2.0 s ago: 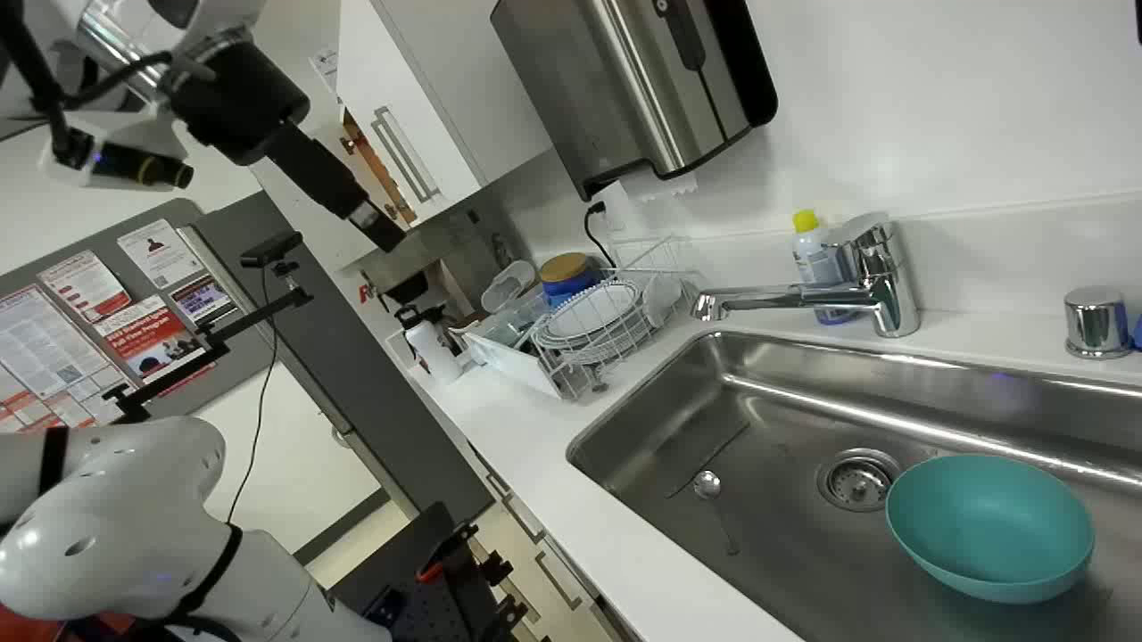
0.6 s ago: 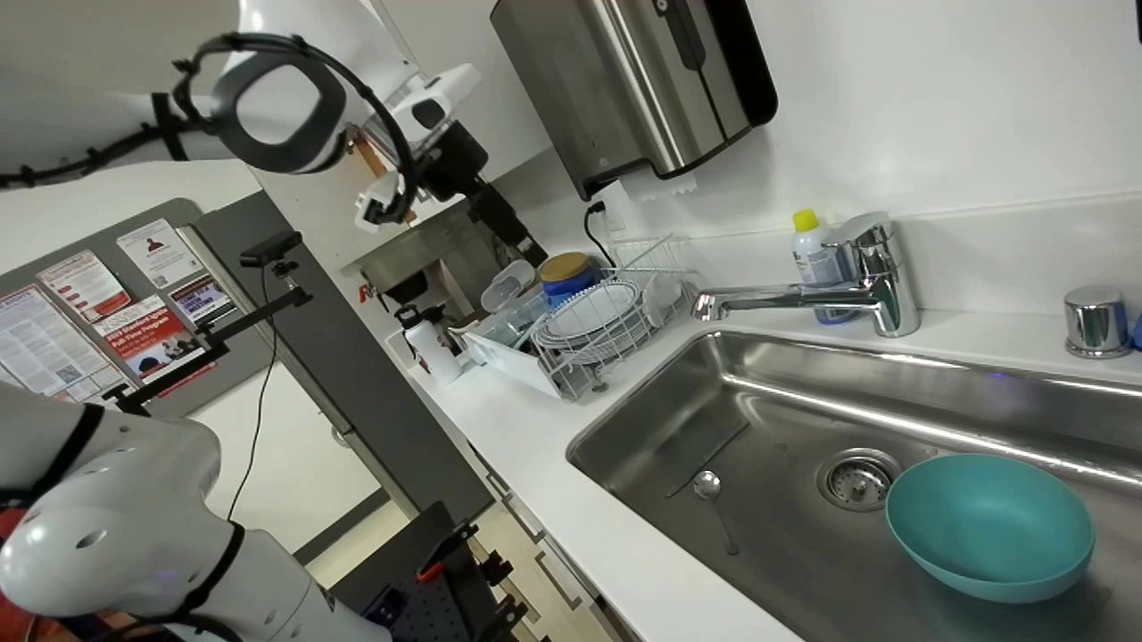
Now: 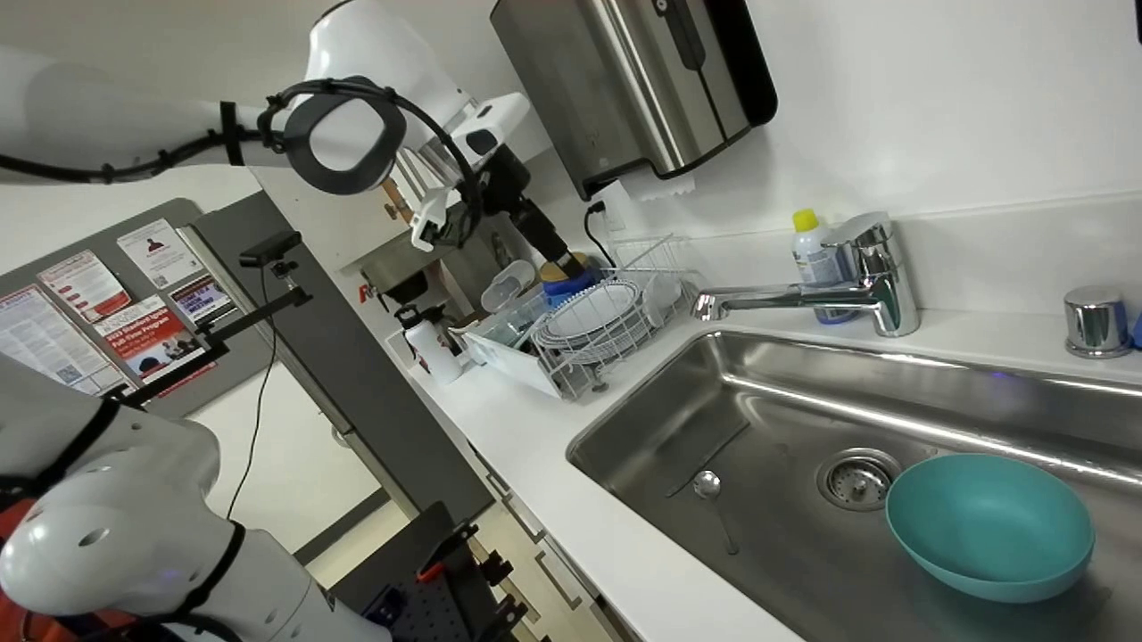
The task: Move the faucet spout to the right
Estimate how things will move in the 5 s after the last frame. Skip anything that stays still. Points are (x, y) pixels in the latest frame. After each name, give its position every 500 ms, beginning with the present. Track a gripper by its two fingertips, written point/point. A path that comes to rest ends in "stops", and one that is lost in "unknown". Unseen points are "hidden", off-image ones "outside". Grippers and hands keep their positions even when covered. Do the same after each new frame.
gripper: (580, 272)/(562, 253) (597, 272)/(580, 252) (656, 269)/(644, 250) (699, 277)/(685, 258) (713, 291)/(698, 272) (719, 301)/(704, 284) (722, 307)/(713, 296) (726, 308)/(716, 299) (766, 311)/(751, 301) (740, 290)/(722, 281) (649, 268)/(621, 262)

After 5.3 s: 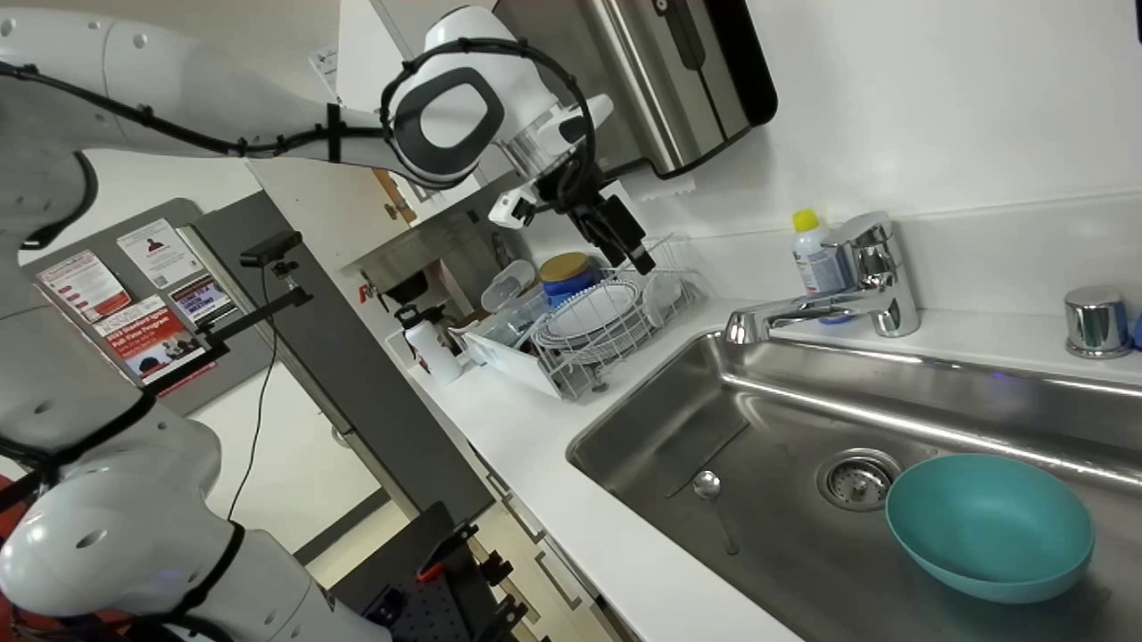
gripper: (650, 268)/(622, 263) (678, 274)/(647, 274) (734, 284)/(699, 285) (766, 298)/(727, 297) (768, 317)/(743, 315) (761, 309)/(751, 309) (781, 304)/(771, 304) (779, 271)/(746, 273) (799, 299)/(748, 299) (786, 331)/(736, 322) (773, 339)/(745, 334)

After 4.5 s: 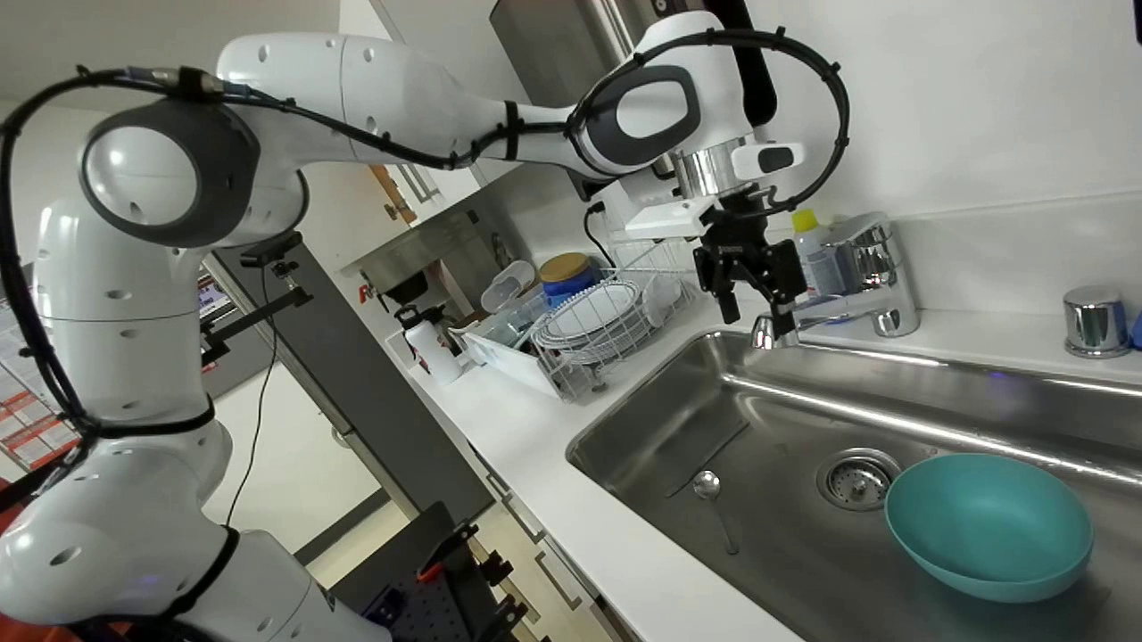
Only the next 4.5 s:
chrome faucet spout: (817, 314) (816, 314) (816, 314) (835, 314) (853, 314) (870, 314) (878, 313) (888, 312) (897, 310) (897, 310)
gripper: (787, 330)/(736, 321) (773, 339)/(745, 334) (774, 339)/(747, 334) (800, 339)/(769, 337) (858, 334)/(822, 335) (885, 330)/(846, 332) (887, 330)/(848, 332) (910, 326)/(867, 329) (926, 321)/(875, 326) (942, 294)/(854, 296)

